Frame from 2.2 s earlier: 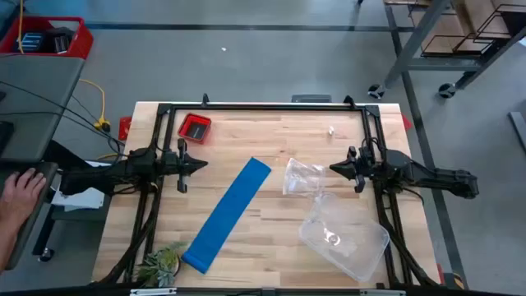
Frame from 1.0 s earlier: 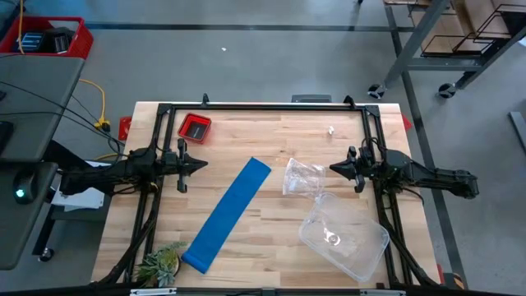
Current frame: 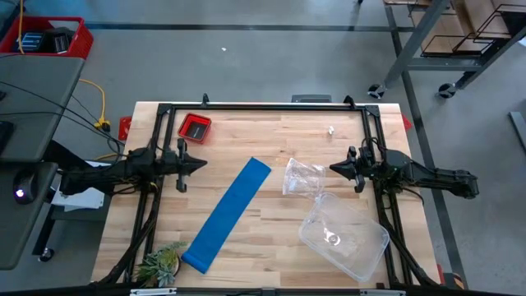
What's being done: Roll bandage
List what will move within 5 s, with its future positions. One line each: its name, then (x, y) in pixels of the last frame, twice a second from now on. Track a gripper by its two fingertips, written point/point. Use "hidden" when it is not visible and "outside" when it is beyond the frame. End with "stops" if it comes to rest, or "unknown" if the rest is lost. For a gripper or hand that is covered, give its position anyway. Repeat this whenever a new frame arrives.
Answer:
blue elastic bandage: (226, 215) (226, 215) (226, 215) (226, 215) (226, 215) (226, 215) (226, 215) (227, 213) (228, 210) (236, 198) (236, 197)
robot's left gripper: (207, 163)/(207, 163) (206, 135)/(206, 135) (240, 138)/(240, 138) (225, 157)/(225, 157) (197, 212)/(196, 215) (194, 247)/(186, 256) (194, 256)/(188, 267) (194, 255)/(190, 265) (192, 247)/(191, 248) (201, 217)/(200, 217) (205, 213)/(205, 213)
robot's right gripper: (329, 167)/(329, 167) (329, 167)/(329, 167) (331, 161)/(331, 161) (349, 140)/(349, 140) (288, 162)/(288, 162) (296, 171)/(296, 171) (298, 173)/(298, 173) (298, 173)/(298, 173) (297, 171)/(297, 171) (265, 163)/(265, 163) (250, 169)/(250, 169)

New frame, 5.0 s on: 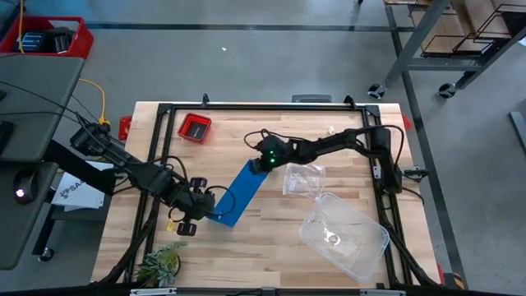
blue elastic bandage: (236, 197) (237, 196) (242, 193) (247, 190) (248, 190) (250, 188) (251, 188) (251, 188) (254, 186) (257, 182) (256, 179)
clear plastic bag: (304, 178) (304, 178) (306, 179) (308, 180) (308, 181) (308, 181) (309, 181) (310, 182) (314, 184) (320, 188) (324, 191)
clear plastic container: (344, 236) (344, 236) (344, 236) (344, 236) (344, 236) (344, 236) (344, 236) (344, 236) (345, 238) (347, 243) (349, 246)
robot's left gripper: (205, 213)/(205, 213) (208, 209)/(208, 210) (204, 207)/(204, 208) (203, 183)/(202, 185) (203, 185)/(203, 187) (203, 184)/(202, 186) (204, 171)/(203, 173) (206, 184)/(206, 186) (209, 193)/(208, 195) (206, 179)/(205, 181) (198, 182)/(198, 183)
robot's right gripper: (250, 169)/(250, 169) (261, 168)/(261, 168) (274, 172)/(274, 172) (276, 166)/(276, 166) (268, 176)/(268, 176) (279, 174)/(279, 174) (285, 167)/(285, 167) (275, 172)/(275, 172) (283, 176)/(283, 176) (297, 179)/(297, 179) (301, 176)/(301, 176)

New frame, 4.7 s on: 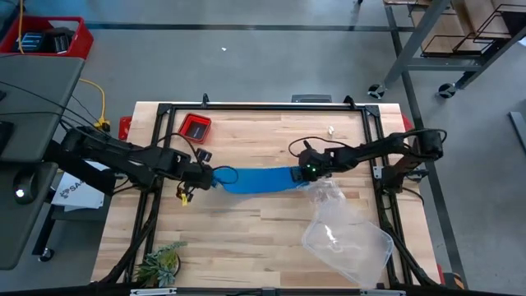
robot's left gripper: (205, 176)/(205, 178) (198, 184)/(197, 185) (198, 187)/(197, 188) (199, 188)/(197, 191) (200, 186)/(195, 195) (197, 195)/(195, 204) (207, 194)/(207, 203) (220, 190)/(220, 200) (234, 182)/(235, 190) (226, 185)/(226, 192) (220, 181)/(220, 187)
robot's right gripper: (300, 178)/(300, 178) (298, 175)/(298, 175) (286, 173)/(286, 173) (287, 174)/(287, 174) (287, 174)/(287, 174) (301, 164)/(301, 164) (304, 164)/(304, 164) (303, 164)/(303, 164) (301, 164)/(301, 164) (301, 164)/(301, 164) (288, 164)/(288, 164)

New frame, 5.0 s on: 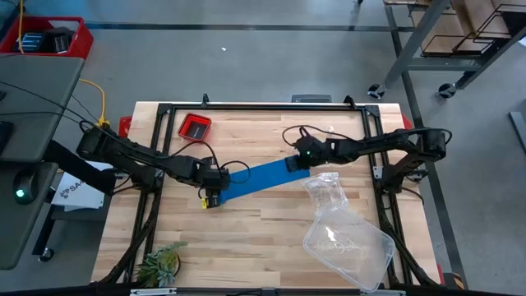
robot's left gripper: (220, 181)/(220, 187) (225, 181)/(225, 186) (225, 184)/(225, 190) (213, 184)/(213, 189) (211, 181)/(211, 187) (202, 184)/(202, 190) (211, 182)/(211, 187) (213, 186)/(214, 191) (206, 187)/(206, 188) (208, 181)/(208, 181) (218, 188)/(218, 188)
robot's right gripper: (288, 164)/(288, 164) (281, 173)/(281, 173) (285, 173)/(285, 173) stops

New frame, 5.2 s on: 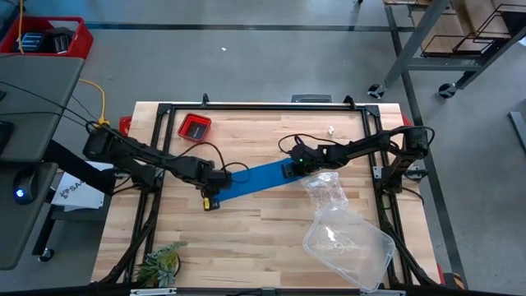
blue elastic bandage: (256, 179) (256, 179) (257, 179) (258, 179) (260, 178) (262, 177) (264, 176) (267, 178) (272, 177) stops
robot's left gripper: (216, 190)/(216, 190) (207, 186)/(207, 186) (220, 184)/(220, 184) (214, 190)/(214, 190) (204, 189)/(204, 189) (200, 183)/(200, 183) (221, 181)/(221, 181) (227, 182)/(227, 182) (237, 177)/(237, 177) (250, 181)/(250, 181) (240, 179)/(240, 179)
robot's right gripper: (289, 173)/(289, 173) (289, 173)/(289, 173) (289, 173)/(289, 173) (289, 173)/(289, 173) (290, 174)/(290, 174) (291, 175)/(291, 175) (291, 175)/(291, 175) (302, 176)/(302, 176) stops

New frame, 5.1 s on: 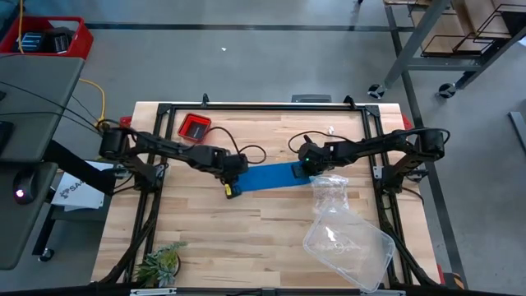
robot's left gripper: (236, 178)/(236, 178) (223, 177)/(223, 177) (220, 173)/(220, 173) (223, 180)/(223, 180) (238, 172)/(238, 172) (229, 185)/(229, 185) (234, 185)/(234, 185) (244, 177)/(244, 177) (235, 169)/(235, 169) (227, 177)/(227, 177) (229, 175)/(229, 175)
robot's right gripper: (302, 172)/(302, 172) (302, 172)/(302, 172) (302, 172)/(302, 172) (302, 172)/(302, 172) (302, 172)/(302, 172) (302, 172)/(302, 172) (302, 172)/(302, 172) (303, 173)/(303, 173) (303, 174)/(303, 174) (285, 175)/(285, 175) (263, 177)/(263, 177)

